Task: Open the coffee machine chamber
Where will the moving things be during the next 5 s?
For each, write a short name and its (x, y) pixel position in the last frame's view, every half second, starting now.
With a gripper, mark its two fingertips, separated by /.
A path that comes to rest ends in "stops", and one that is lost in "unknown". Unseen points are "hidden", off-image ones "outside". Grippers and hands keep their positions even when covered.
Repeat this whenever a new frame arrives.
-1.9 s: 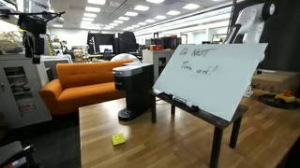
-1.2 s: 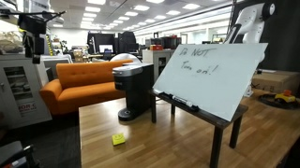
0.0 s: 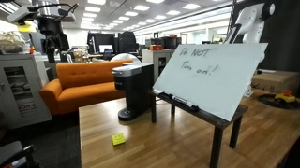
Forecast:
black two-finger gripper: (52, 63)/(63, 58) (59, 67)/(73, 62) (68, 73)/(83, 67) (76, 77)/(93, 69) (87, 79)/(104, 68) (94, 81)/(110, 69) (97, 82)/(114, 70) (98, 82)/(115, 70) (100, 80)/(116, 67) (101, 78)/(115, 65) (103, 76)/(116, 62)

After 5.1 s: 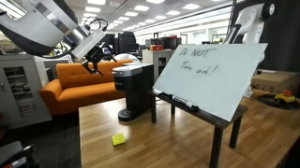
coffee machine lid with silver handle: (127, 70) (127, 70) (127, 70) (127, 70) (127, 70) (127, 70) (127, 70) (127, 68) (128, 62) (130, 61) (131, 59)
black two-finger gripper: (103, 75)/(117, 62) (104, 76)/(118, 62) (104, 75)/(117, 62) (107, 72)/(120, 59) (113, 75)/(125, 61) (114, 77)/(125, 64) (114, 74)/(124, 60) (115, 69)/(123, 55) (116, 56)/(123, 43) (117, 52)/(125, 39) (119, 48)/(126, 35)

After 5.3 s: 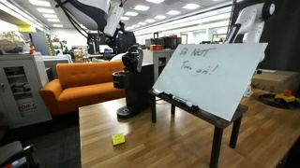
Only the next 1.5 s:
black two-finger gripper: (120, 45)/(127, 33) (109, 51)/(117, 37) (100, 53)/(108, 39) (97, 50)/(104, 38)

